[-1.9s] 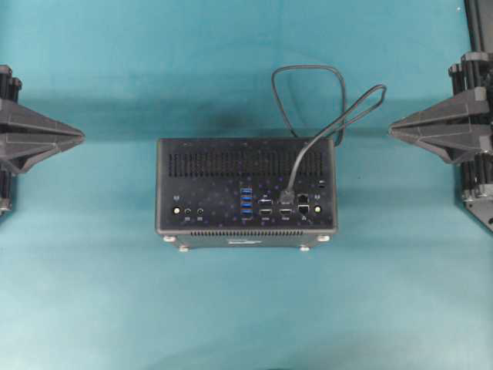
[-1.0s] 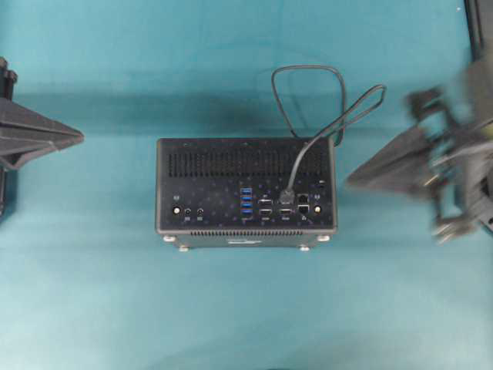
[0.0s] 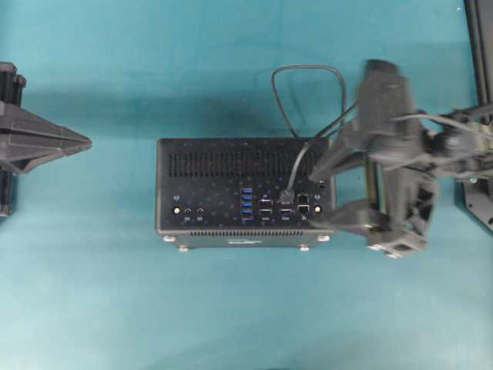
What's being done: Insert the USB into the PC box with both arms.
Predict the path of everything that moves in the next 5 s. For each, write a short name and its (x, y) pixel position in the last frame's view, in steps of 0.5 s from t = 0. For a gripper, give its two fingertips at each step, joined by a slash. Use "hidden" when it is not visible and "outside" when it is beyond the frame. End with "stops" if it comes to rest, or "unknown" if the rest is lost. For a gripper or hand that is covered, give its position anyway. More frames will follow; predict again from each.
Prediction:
black USB cable plug: (287, 197) (284, 196) (283, 194) (283, 191) (283, 189) hidden hidden hidden (244, 187) stops
robot's left gripper: (88, 141)/(88, 144) (87, 143)/(87, 146) (86, 145)/(85, 148) (81, 145)/(80, 148) (81, 145)/(81, 148) (79, 144)/(79, 147) (74, 142)/(73, 145) stops
robot's right gripper: (315, 227)/(314, 175) (296, 215)/(300, 164) (282, 209)/(285, 171) (279, 206)/(282, 175) (286, 195)/(287, 187) (278, 191)/(279, 183) (265, 180)/(265, 172) (251, 180)/(252, 172) (244, 185)/(244, 176) (245, 184)/(246, 176) (245, 174)/(246, 166)

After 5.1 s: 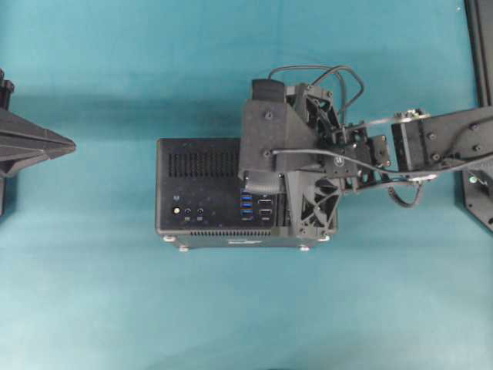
robot's right gripper: (245, 174)/(246, 166) (247, 178)/(248, 170) (249, 182)/(249, 174) (249, 185)/(250, 177) (250, 193)/(251, 185) (250, 193)/(250, 186) (248, 189)/(248, 181) (250, 197)/(250, 189) (249, 189)/(250, 181) (250, 196)/(251, 188) (251, 190)/(252, 182)

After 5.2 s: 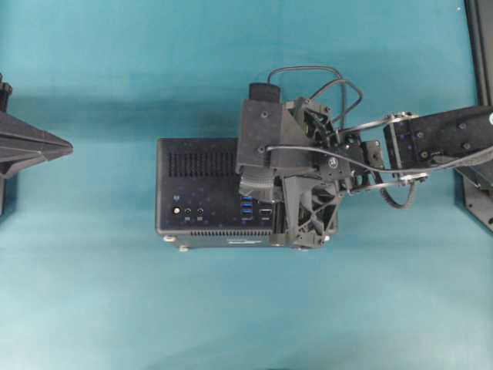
robot's right gripper: (251, 191)/(252, 183) (250, 197)/(251, 190) (252, 194)/(253, 187) (249, 201)/(249, 194) (248, 198)/(249, 191) (249, 201)/(249, 193) (251, 204)/(252, 187) (251, 215)/(255, 177) (255, 209)/(259, 169) (266, 203)/(270, 163) (292, 196)/(295, 156)

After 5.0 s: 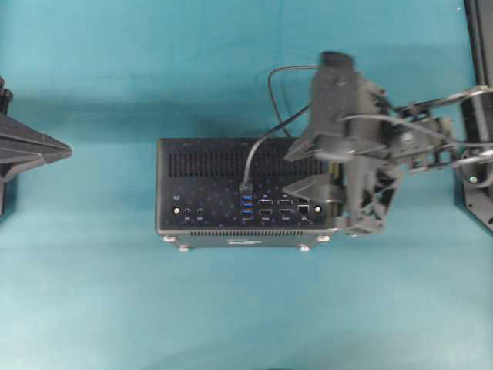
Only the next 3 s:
robot's left gripper: (68, 148)/(68, 150) (54, 145)/(54, 147) (55, 146)/(55, 149) stops
robot's right gripper: (292, 196)/(294, 156) (296, 200)/(297, 160) (302, 200)/(302, 158) stops

